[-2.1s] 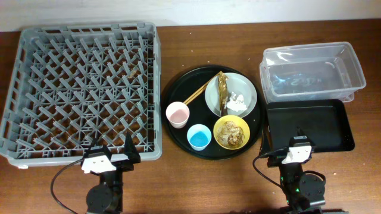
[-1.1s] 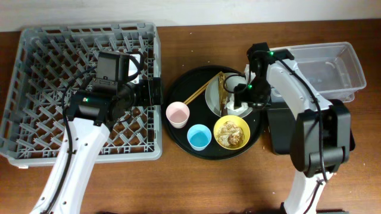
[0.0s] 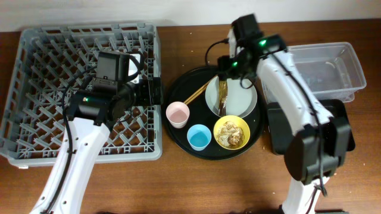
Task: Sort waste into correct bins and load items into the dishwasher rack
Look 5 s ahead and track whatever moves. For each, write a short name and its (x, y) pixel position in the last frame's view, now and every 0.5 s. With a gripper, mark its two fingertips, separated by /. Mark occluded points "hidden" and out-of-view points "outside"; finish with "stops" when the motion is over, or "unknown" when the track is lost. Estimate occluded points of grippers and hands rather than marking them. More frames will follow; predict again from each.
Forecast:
gold wrapper: (223, 94) (256, 89) (306, 81) (313, 80) (313, 80) (313, 80) (313, 80) (313, 80) (313, 80) (313, 80) hidden
yellow bowl: (232, 132) (232, 132) (232, 132) (239, 130) (276, 120) (299, 110) (269, 123) (239, 133) (224, 133) stops
food scraps: (230, 134) (230, 134) (230, 134) (238, 132) (284, 131) (306, 129) stops
blue cup: (199, 137) (199, 137) (199, 137) (200, 138) (200, 138) (200, 138) (200, 138) (195, 138) (186, 138) (185, 126) (177, 85)
left gripper: (161, 104)/(160, 78) (161, 104)/(160, 78) (161, 104)/(160, 78) (161, 104)/(160, 78) (161, 104)/(160, 78) (161, 104)/(160, 78) (161, 104)/(160, 78) (148, 102)/(146, 74) (126, 99)/(122, 68) (135, 98)/(135, 73) (159, 85)/(164, 76)
right gripper: (221, 76)/(225, 73) (216, 110)/(224, 111) (212, 120)/(222, 122) (220, 129)/(228, 131) (271, 113)/(277, 117) (304, 105)/(307, 110) (271, 117)/(275, 121) (224, 131)/(230, 133) (182, 140)/(190, 139) (185, 127)/(192, 128) (199, 79)/(202, 85)

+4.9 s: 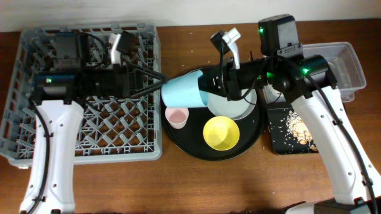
blue cup: (185, 90) (155, 70) (86, 119) (77, 126) (77, 126) hidden (77, 126) stops
pink cup: (177, 115) (177, 115) (177, 115) (177, 115) (198, 86) (201, 81) (116, 91) (108, 115) (106, 122) stops
left gripper: (163, 87)/(167, 78) (149, 80)/(155, 73) (79, 114)/(93, 103) (89, 87)/(106, 77) (140, 71)/(148, 64) (196, 91)/(201, 84) (116, 85)/(123, 74) (113, 78)/(116, 60) (111, 80)/(118, 61) (111, 80)/(118, 61) (128, 85)/(136, 66)
right gripper: (199, 80)/(200, 87) (198, 74)/(208, 80) (213, 96)/(220, 104) (185, 112)/(192, 117) (205, 79)/(210, 89) (213, 59)/(222, 89) (222, 84)/(230, 95) (222, 89)/(226, 109) (224, 102)/(235, 117) (250, 127)/(276, 123) (260, 136)/(292, 124)

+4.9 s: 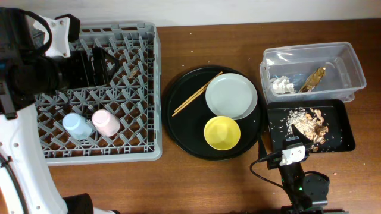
yellow bowl: (222, 133) (222, 133) (218, 140) (148, 115) (82, 93) (87, 97) (90, 100) stops
left gripper: (111, 80)/(118, 61) (196, 102)/(207, 83) (204, 137)/(212, 130) (137, 116)/(143, 107) (75, 97)/(80, 87) (134, 99)/(140, 89) (196, 100)/(204, 89) (196, 98)/(204, 88) (198, 97)/(206, 88) (198, 101)/(208, 93) (195, 98)/(204, 97)

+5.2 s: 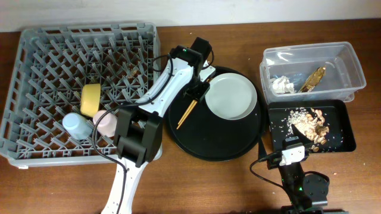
wooden chopstick: (196, 98) (174, 92) (153, 85) (147, 89) (146, 98) stops
wooden chopstick: (196, 103) (197, 105) (198, 107) (184, 99) (166, 87) (148, 98) stops
light grey plate: (231, 96) (230, 96) (229, 95) (229, 94) (229, 93) (229, 93) (187, 90) (98, 56) hidden (124, 92) (124, 92)
left gripper: (194, 97)/(202, 98) (172, 91)/(180, 92) (150, 85)/(157, 85) (152, 87)/(159, 88) (161, 92)/(170, 93) (174, 90)/(192, 89) (164, 94)/(171, 89) (100, 78)/(107, 73) (125, 108)/(132, 99) (112, 132)/(116, 103) (90, 165)/(110, 138)

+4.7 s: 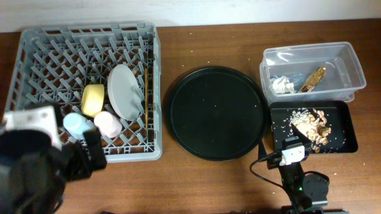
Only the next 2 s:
left gripper: (86, 177)/(100, 140) (93, 156)/(118, 136) (98, 139)/(132, 133) stops

